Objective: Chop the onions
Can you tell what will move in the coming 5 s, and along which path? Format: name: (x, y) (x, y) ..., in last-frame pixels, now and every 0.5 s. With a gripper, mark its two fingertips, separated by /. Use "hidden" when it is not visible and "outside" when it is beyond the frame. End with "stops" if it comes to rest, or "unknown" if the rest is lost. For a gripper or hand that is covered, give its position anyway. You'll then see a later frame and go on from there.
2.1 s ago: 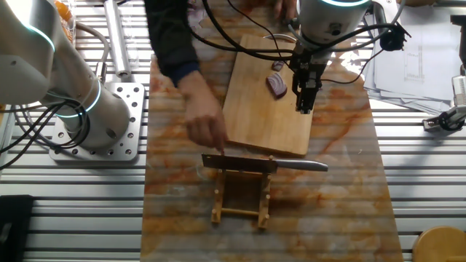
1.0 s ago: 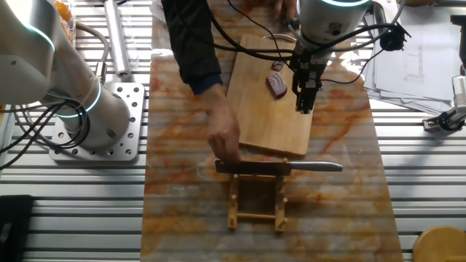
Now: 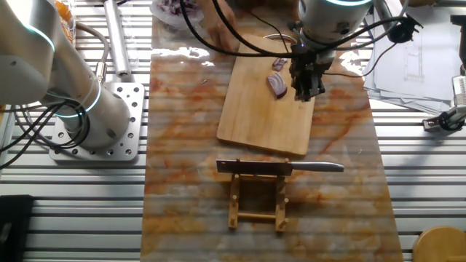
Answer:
gripper: (295, 81)/(300, 100) (297, 92)/(297, 93) (297, 106)/(297, 106) (290, 122)/(290, 122) (279, 143)/(279, 143) (276, 145)/(276, 154) (272, 149)/(273, 165) (271, 155)/(272, 163) stops

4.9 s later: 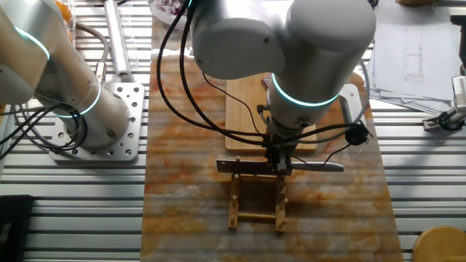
gripper: (271, 155)/(272, 162) (272, 163)/(273, 170) (269, 167)/(269, 168) (268, 169)/(268, 169) (268, 167)/(269, 175) (268, 169)/(269, 177) (267, 169)/(269, 177) (267, 170)/(269, 178) (267, 170)/(268, 177) (266, 170)/(268, 177) (267, 174)/(268, 174)

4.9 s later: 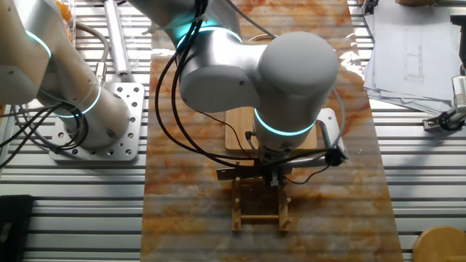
steel kitchen knife: (276, 168) (284, 156) (292, 142) (300, 117) (308, 93) (315, 73) (316, 71) (316, 69) (306, 57) (287, 54) (281, 56)
gripper: (267, 174)/(267, 174) (273, 168)/(273, 169) (285, 149)/(285, 149) (293, 122)/(293, 122) (303, 90)/(303, 90) (307, 78)/(307, 78) (308, 77)/(308, 77) (308, 77)/(308, 77) (297, 63)/(297, 64) (280, 62)/(280, 62) (272, 63)/(272, 63)

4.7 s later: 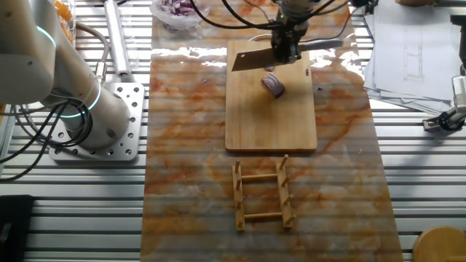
steel kitchen knife: (283, 54) (280, 57) (276, 60) (273, 62) (273, 65) (273, 65) (273, 66) (274, 67) stops
gripper: (277, 62)/(278, 63) (271, 64)/(271, 64) (270, 69)/(270, 69) (269, 70)/(270, 70) (270, 73)/(270, 73) (269, 74)/(270, 74) (269, 75)/(270, 75) (270, 75)/(270, 76) stops

